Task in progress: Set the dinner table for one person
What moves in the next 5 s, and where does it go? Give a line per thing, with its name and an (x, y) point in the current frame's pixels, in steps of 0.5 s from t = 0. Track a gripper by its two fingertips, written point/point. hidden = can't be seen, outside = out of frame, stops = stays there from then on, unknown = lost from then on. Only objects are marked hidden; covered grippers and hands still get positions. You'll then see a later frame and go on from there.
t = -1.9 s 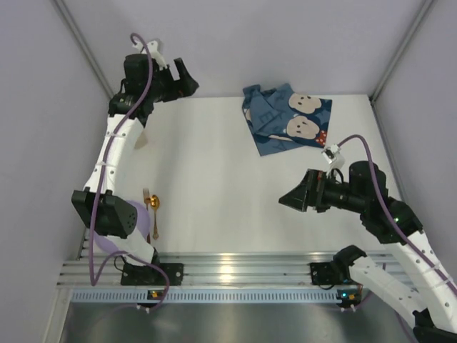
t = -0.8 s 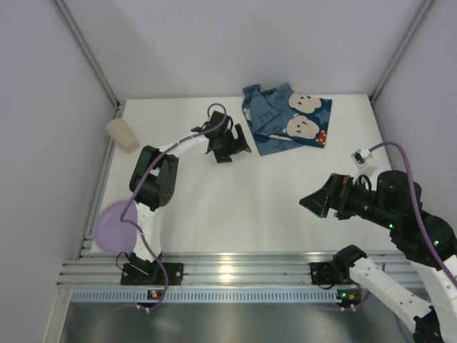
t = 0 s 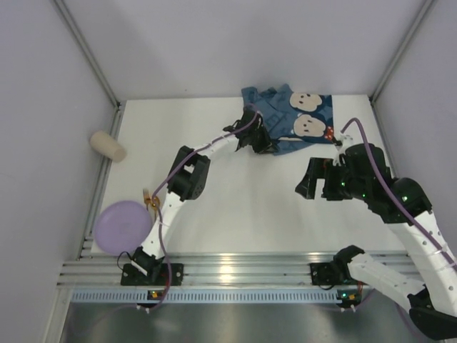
blue cartoon placemat: (288, 119) (265, 146) (257, 162) (253, 168) (251, 168) (253, 168) (253, 173) (247, 182) stops
robot's left gripper: (276, 151)/(276, 151) (227, 167)/(227, 167) (206, 188)/(206, 188) (206, 187)/(206, 187) (208, 186)/(208, 186) (200, 184)/(200, 184) (179, 187)/(179, 187) (163, 219)/(177, 204) (147, 204)/(168, 192) (134, 209)/(152, 198) (134, 216)/(145, 206)
robot's right gripper: (298, 188)/(323, 188) (284, 176)/(309, 177) (281, 178)/(303, 182) (299, 171)/(320, 179) (285, 174)/(290, 176) (300, 173)/(300, 173) (324, 198)/(324, 199) (316, 194)/(333, 207) (317, 184)/(335, 196) (311, 192)/(330, 204) (310, 194)/(329, 206)

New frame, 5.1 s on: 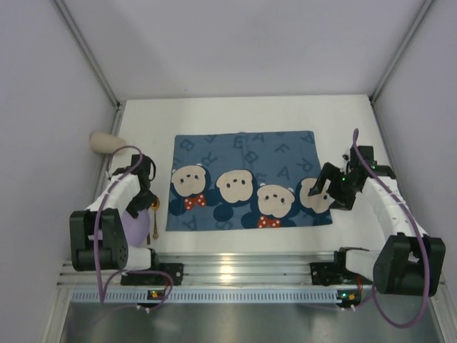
purple plate: (123, 227) (120, 226) (178, 197) (236, 168) (241, 173) stops
robot's left gripper: (135, 217)/(146, 209) (140, 215)/(140, 215) (174, 136)/(174, 136) (261, 168)/(261, 168) (255, 181)/(270, 185) (180, 133)/(200, 122) (140, 123)/(153, 106) (117, 137)/(126, 119) (100, 156)/(108, 138) (106, 155)/(114, 137) (115, 156)/(122, 144)
robot's right gripper: (310, 195)/(329, 206) (309, 196)/(329, 207) (310, 196)/(329, 207) (314, 198)/(335, 209) (314, 203)/(335, 215) (313, 205)/(334, 216) (312, 206)/(333, 218) (303, 205)/(325, 214) (292, 204)/(314, 210) stops

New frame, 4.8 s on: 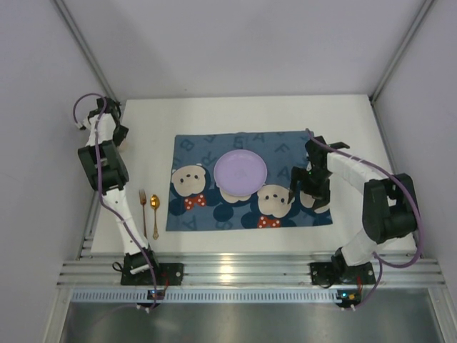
beige cup: (111, 141) (111, 141) hidden (226, 149) (233, 157) (243, 167) (249, 171) (270, 147) (300, 141) (302, 135) (298, 137)
robot's left gripper: (114, 158)/(122, 142) (116, 156)/(126, 144) (150, 148)/(166, 141) (216, 152)/(224, 146) (233, 176)/(233, 171) (241, 187)/(242, 182) (245, 187)/(246, 182) (240, 174)/(250, 166) (165, 173)/(189, 168) (147, 185)/(171, 179) (145, 192)/(169, 186)
robot's right gripper: (289, 203)/(311, 209) (286, 193)/(308, 199) (287, 175)/(309, 182) (276, 139)/(291, 146) (271, 147)/(280, 152) (260, 135)/(268, 141) (246, 155)/(247, 155) (262, 136)/(262, 136) (298, 131)/(299, 131) (296, 123)/(297, 123) (290, 131)/(291, 131)

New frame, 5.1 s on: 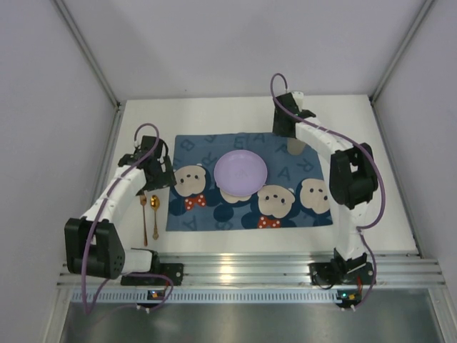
gold fork: (144, 217) (144, 217) (144, 217) (144, 217) (145, 215) (140, 214) (135, 195) (172, 183) (189, 183) (199, 186) (199, 186)
gold spoon: (155, 216) (155, 216) (153, 207) (158, 193) (155, 194) (158, 188) stops
robot's left gripper: (145, 193)/(169, 186) (135, 199)/(157, 188) (133, 203)/(154, 193) (135, 197)/(147, 191) (144, 191)/(144, 191) (139, 194)/(139, 194) (132, 166)/(132, 166) (180, 151)/(180, 151) (189, 158)/(189, 158) (174, 162)/(188, 155) (154, 200)/(163, 184)
robot's right gripper: (281, 132)/(296, 133) (284, 118)/(310, 123) (293, 148)/(320, 151) (290, 144)/(317, 146) (290, 147)/(317, 149) (292, 155)/(319, 156) (293, 161)/(320, 162) (296, 170)/(323, 171) (300, 177)/(327, 178) (299, 177)/(327, 179) (299, 186)/(325, 187)

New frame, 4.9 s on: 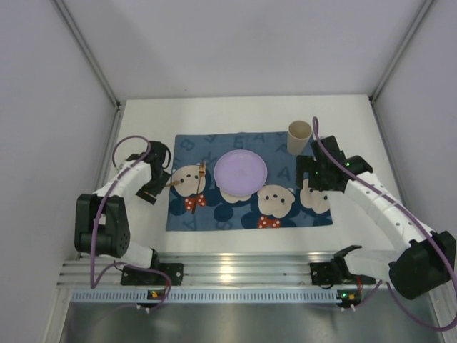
gold spoon: (157, 188) (157, 188) (155, 182) (150, 165) (231, 134) (279, 176) (284, 189) stops
robot's left gripper: (153, 201)/(162, 186) (158, 195)/(165, 179) (155, 186)/(156, 185) (147, 167)/(147, 167) (230, 120)/(230, 120) (283, 175)/(283, 175) (285, 185)/(288, 184) (274, 175)/(279, 175) (164, 186)/(193, 180) (131, 191)/(159, 182) (135, 192)/(165, 185)
robot's right gripper: (299, 185)/(325, 187) (299, 187)/(325, 187) (297, 187)/(324, 188) (295, 177)/(322, 178) (304, 171)/(332, 175) (323, 186)/(352, 193) (330, 198)/(359, 205) (322, 202)/(348, 207) (294, 208)/(314, 210) (302, 214)/(323, 220) (303, 217)/(324, 223)

